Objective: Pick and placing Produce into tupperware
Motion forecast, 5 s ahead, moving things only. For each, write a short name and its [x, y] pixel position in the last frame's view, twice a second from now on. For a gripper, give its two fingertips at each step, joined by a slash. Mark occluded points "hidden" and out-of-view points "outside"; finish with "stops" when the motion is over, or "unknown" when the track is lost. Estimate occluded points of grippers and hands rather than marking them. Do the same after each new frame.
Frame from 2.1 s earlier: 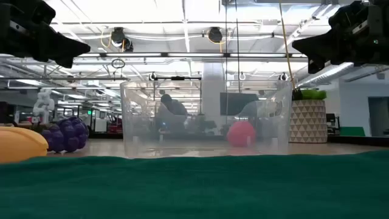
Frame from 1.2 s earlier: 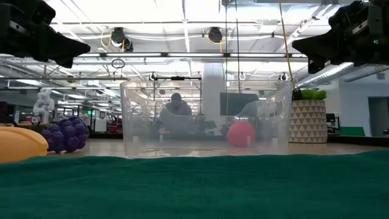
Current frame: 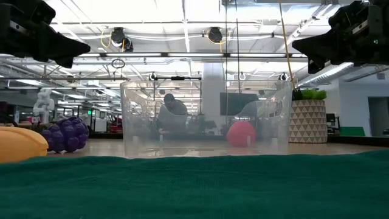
robot's left gripper: [89, 49]/[88, 48] [90, 47]/[88, 46] [91, 29]/[89, 28] [90, 18]/[89, 16] [92, 41]/[90, 39] [103, 43]/[101, 42] [100, 10]/outside outside outside outside [114, 18]/outside
robot's right gripper: [294, 65]/[294, 65] [294, 65]/[294, 65] [294, 65]/[294, 65] [295, 48]/[295, 48] [293, 52]/[293, 52] [288, 66]/[288, 66] stops

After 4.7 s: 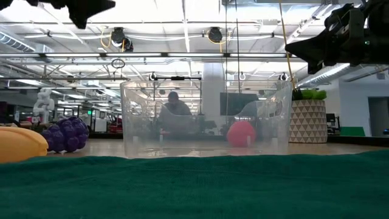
robot's left gripper: [116, 3]/outside [115, 21]/[111, 2] [111, 35]/[109, 19] [90, 60]/[92, 45] [71, 81]/[76, 68] [60, 103]/[65, 94] [81, 102]/[83, 91] [89, 102]/[95, 90] [76, 106]/[83, 90] [66, 125]/[70, 118] [68, 140]/[73, 140]
robot's right gripper: [287, 68]/[287, 68] [287, 69]/[287, 69] [287, 69]/[287, 69] [287, 69]/[287, 69] [287, 71]/[287, 71] [287, 71]/[287, 71] [287, 72]/[287, 72] [287, 71]/[287, 71] [287, 74]/[287, 74] stops

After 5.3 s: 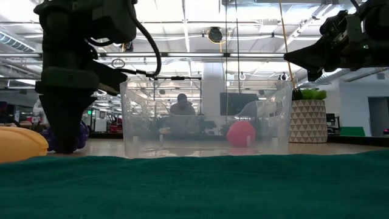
purple toy grapes: [66, 135] [66, 135] [68, 130] [79, 102] [95, 68] [103, 40] hidden hidden hidden hidden [115, 1]
robot's left gripper: [64, 149]/[66, 154] [64, 150]/[65, 155] [63, 148]/[62, 150] [76, 119]/[76, 116] [104, 84]/[99, 76] [111, 56]/[106, 44] [123, 12]/outside outside outside outside [127, 3]/outside

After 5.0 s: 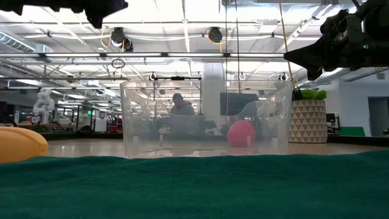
purple toy grapes: [115, 1] [110, 4] [105, 15] [102, 22] [98, 28] [99, 30] [111, 26] [130, 19] [146, 16] [158, 13] [169, 8]
robot's left gripper: [127, 3]/outside [124, 9]/outside [119, 23]/[111, 12] [118, 27]/[109, 16] [113, 30]/[104, 21] [114, 34]/[105, 25] [116, 34]/[109, 22] [143, 25]/[138, 12] [163, 26]/[158, 14] [174, 24]/[169, 10] [186, 15]/[182, 0]

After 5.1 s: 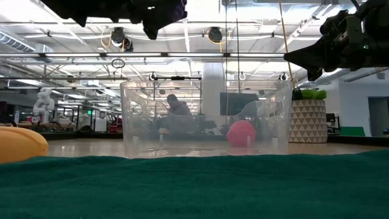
purple toy grapes: [171, 7] [183, 3] [194, 5] [205, 16] [194, 40] [202, 55] [204, 66] [200, 78] [198, 91] [198, 100] [197, 113]
robot's left gripper: [187, 13]/outside outside [209, 10]/outside [211, 33]/[213, 16] [198, 57]/[200, 43] [198, 83]/[198, 75] [201, 85]/[201, 76] [203, 96]/[200, 89] [199, 111]/[195, 107] [201, 119]/[195, 117] [200, 129]/[193, 129]

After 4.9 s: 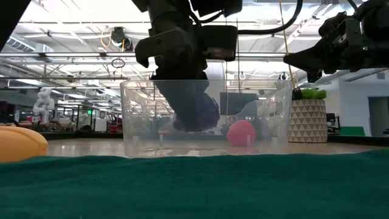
purple toy grapes: [197, 113] [197, 113] [196, 115] [193, 124] [194, 130] [197, 131] [198, 131] stops
robot's left gripper: [200, 129]/[194, 129] [199, 130]/[194, 128] [197, 133]/[194, 131] [191, 148]/[187, 148] [192, 148]/[188, 148] [197, 147]/[193, 147] [196, 144]/[191, 146] [197, 117]/[192, 114] [191, 110]/[188, 108] [190, 109]/[189, 109] [191, 79]/[191, 79]

